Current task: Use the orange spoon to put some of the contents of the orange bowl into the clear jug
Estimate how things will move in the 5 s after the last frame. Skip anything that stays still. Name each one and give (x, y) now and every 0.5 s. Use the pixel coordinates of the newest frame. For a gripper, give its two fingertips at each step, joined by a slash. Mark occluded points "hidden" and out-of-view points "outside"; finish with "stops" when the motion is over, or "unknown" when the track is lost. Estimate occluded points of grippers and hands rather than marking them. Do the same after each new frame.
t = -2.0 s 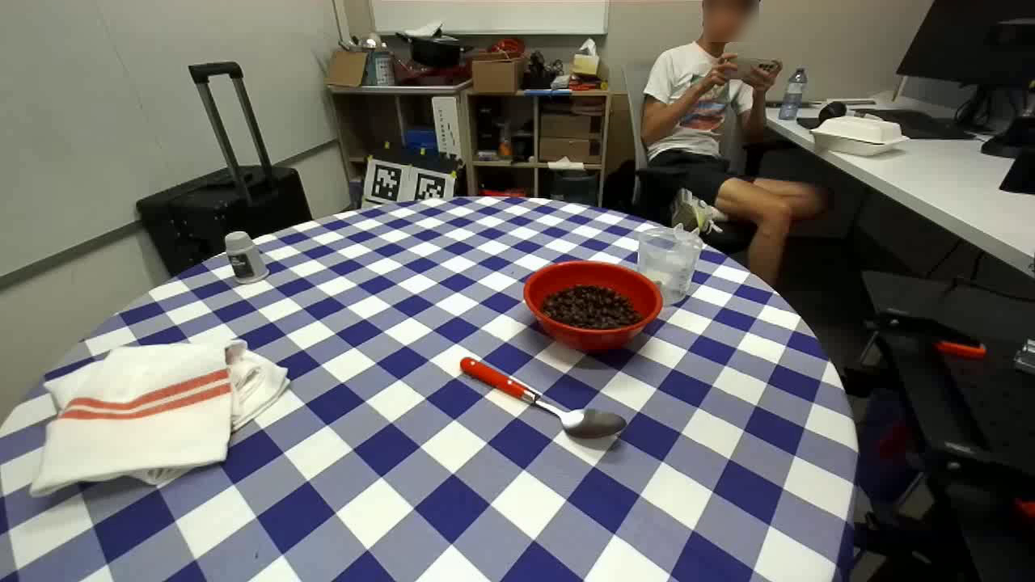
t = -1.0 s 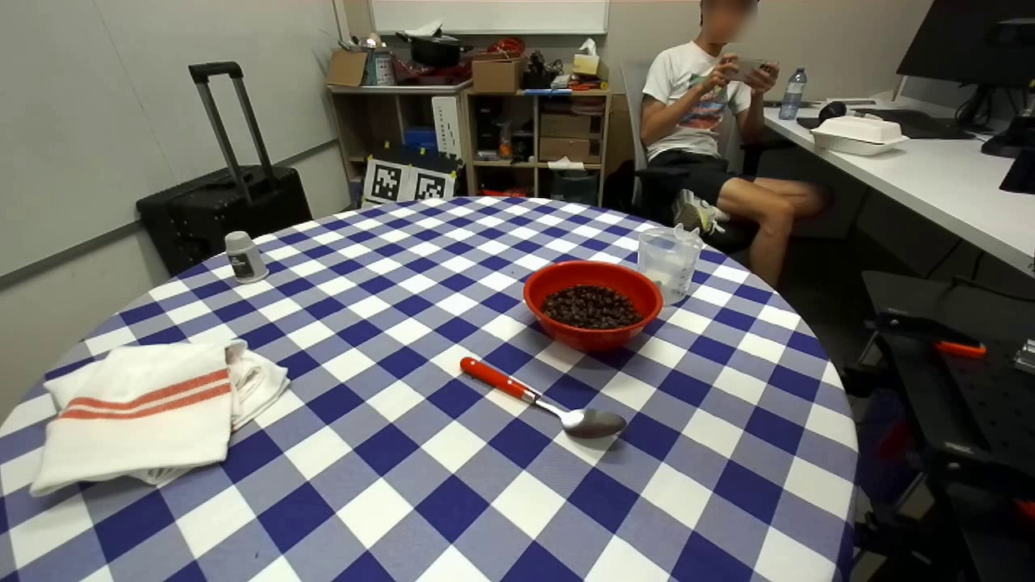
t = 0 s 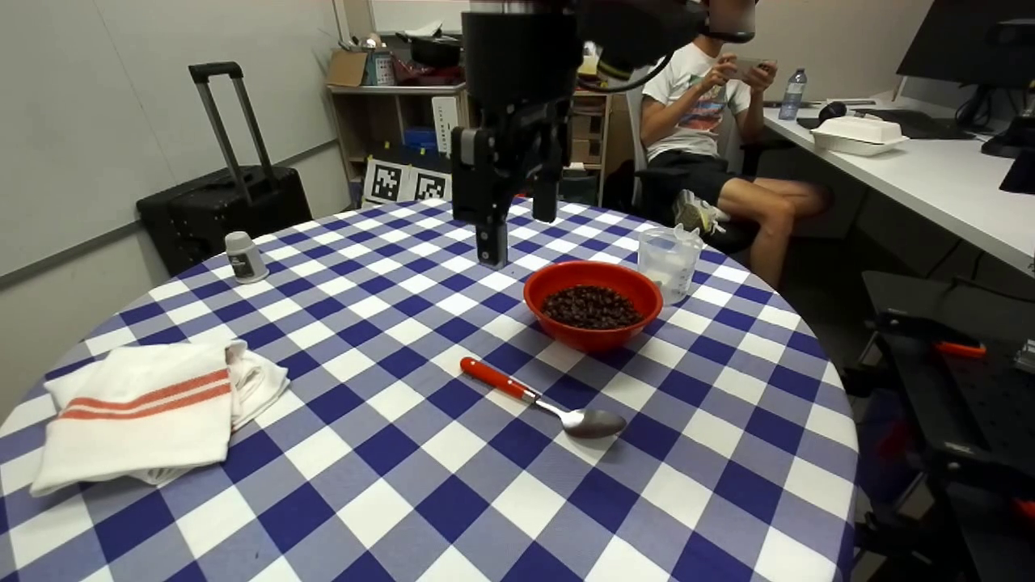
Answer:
orange-handled metal spoon: (545, 401) (545, 401) (545, 401) (545, 401) (545, 401) (545, 401) (547, 399) (526, 357) (521, 266) (545, 231) (581, 218)
gripper: (540, 222)/(492, 265) (506, 269)/(454, 316) (502, 316)/(452, 367) (491, 329)/(439, 373) (502, 344)/(456, 384) (486, 358)/(467, 375) (477, 363)/(467, 372) (427, 329)/(417, 339) (402, 223)/(395, 231) (460, 187)/(454, 193) (523, 171)/(515, 176)

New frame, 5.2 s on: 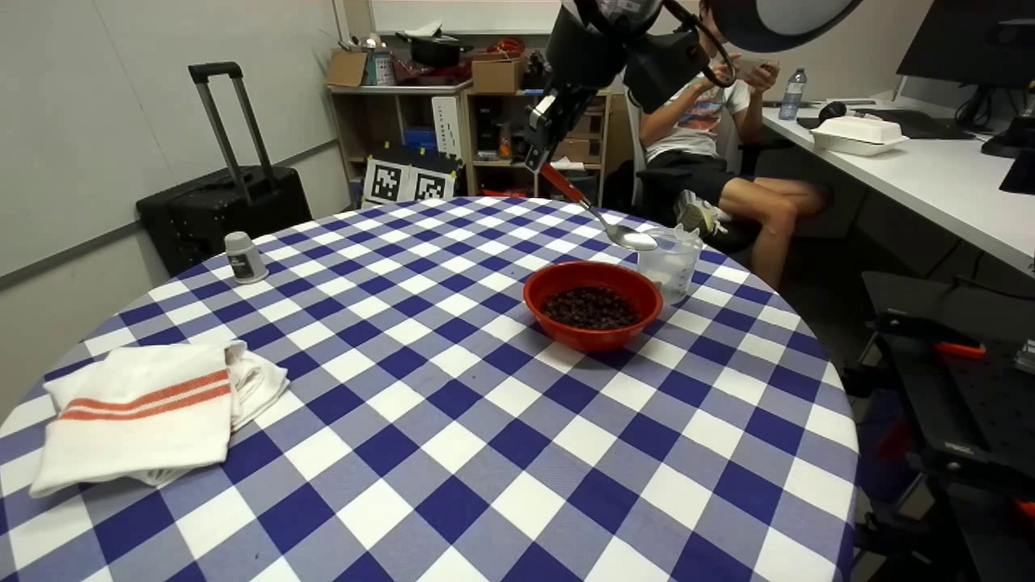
orange-handled metal spoon: (595, 212) (590, 243) (582, 266) (575, 265) (573, 270) (570, 274) (572, 275) (576, 276) (572, 280) stops
gripper: (537, 163)/(529, 169) (526, 191)/(517, 198) (521, 211)/(511, 219) (517, 205)/(508, 214) (516, 218)/(507, 229) (515, 232)/(506, 242) (523, 219)/(513, 228) (536, 224)/(526, 232) (533, 228)/(523, 235) stops

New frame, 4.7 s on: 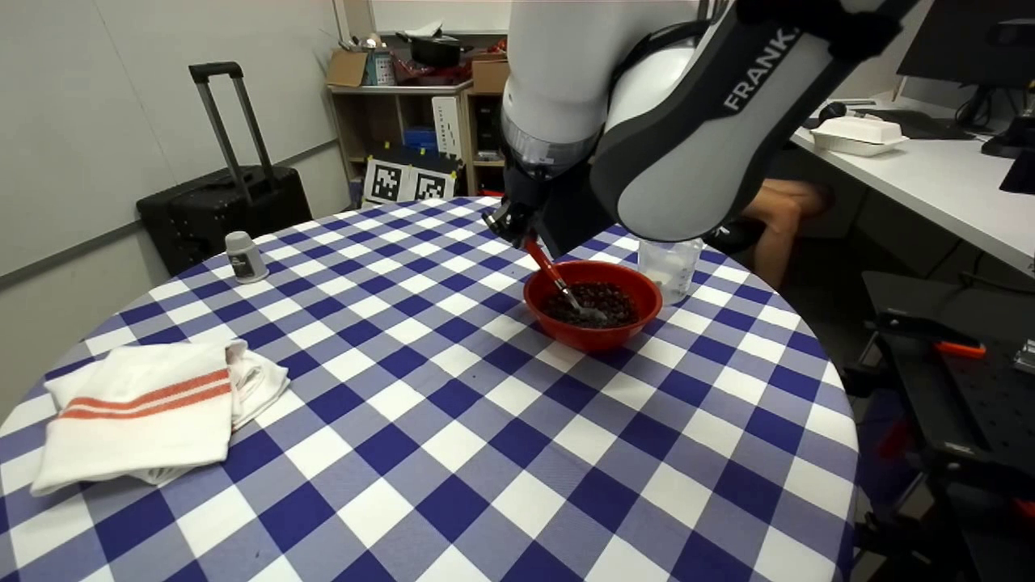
orange-handled metal spoon: (566, 288) (566, 279) (564, 271) (565, 267) (569, 268) (576, 264) (603, 246) (606, 217) (620, 195) (641, 186) (650, 187)
gripper: (528, 239)/(516, 245) (531, 228)/(520, 234) (530, 219)/(518, 224) (523, 214)/(512, 220) (517, 225)/(506, 230) (513, 223)/(505, 229) (522, 221)/(517, 228) (525, 198)/(522, 204) (540, 165)/(537, 170) (569, 164)/(565, 168) (582, 156)/(577, 160)

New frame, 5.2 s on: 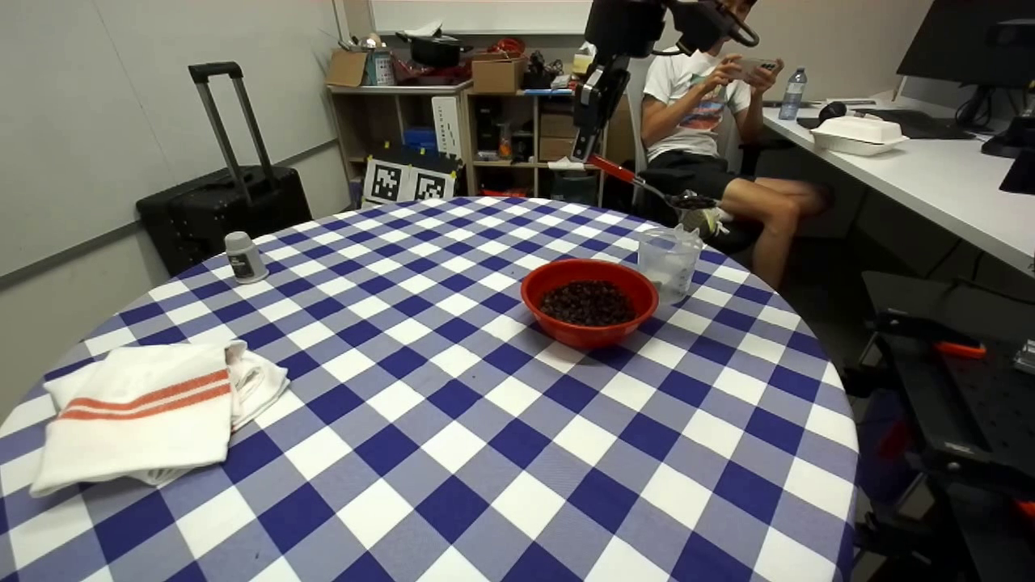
orange-handled metal spoon: (650, 188) (647, 185) (646, 185) (645, 191) (647, 194) (650, 189) (653, 184) (651, 182) (642, 192) (620, 201) (575, 227)
gripper: (583, 156)/(578, 160) (584, 150)/(577, 155) (592, 145)/(585, 150) (592, 150)/(584, 156) (593, 155)/(585, 162) (595, 151)/(587, 159) (592, 143)/(584, 152) (591, 143)/(585, 153) (577, 160)/(570, 170) (541, 152)/(533, 161) (482, 174)/(472, 183)

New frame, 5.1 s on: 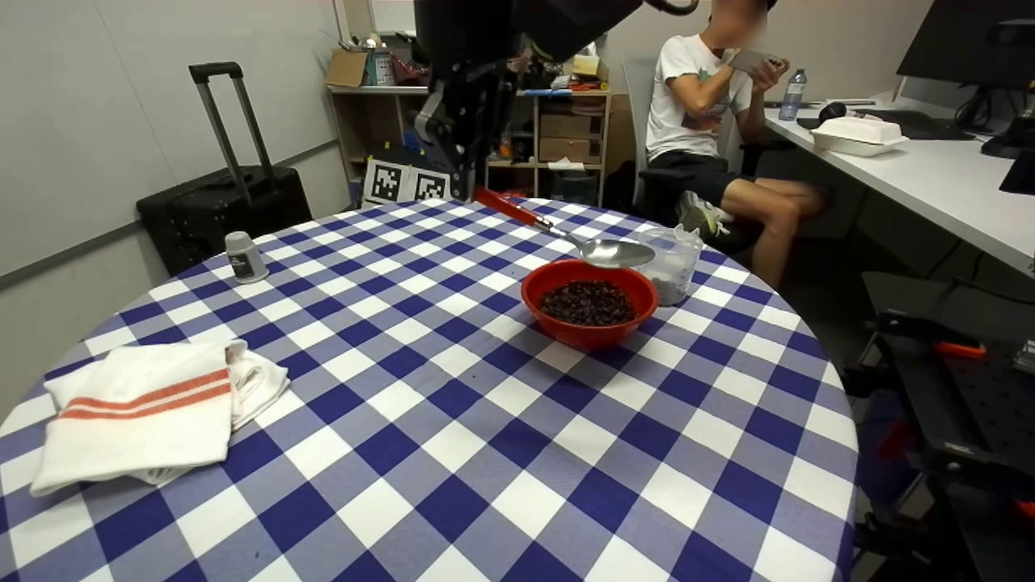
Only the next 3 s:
orange-handled metal spoon: (563, 234) (541, 310) (529, 366) (535, 396) stops
gripper: (472, 188)/(461, 197) (459, 267)/(447, 276) (449, 324)/(437, 334) (468, 354)/(458, 365) (469, 335)/(438, 364) (487, 252)/(441, 296) (600, 194)/(589, 228)

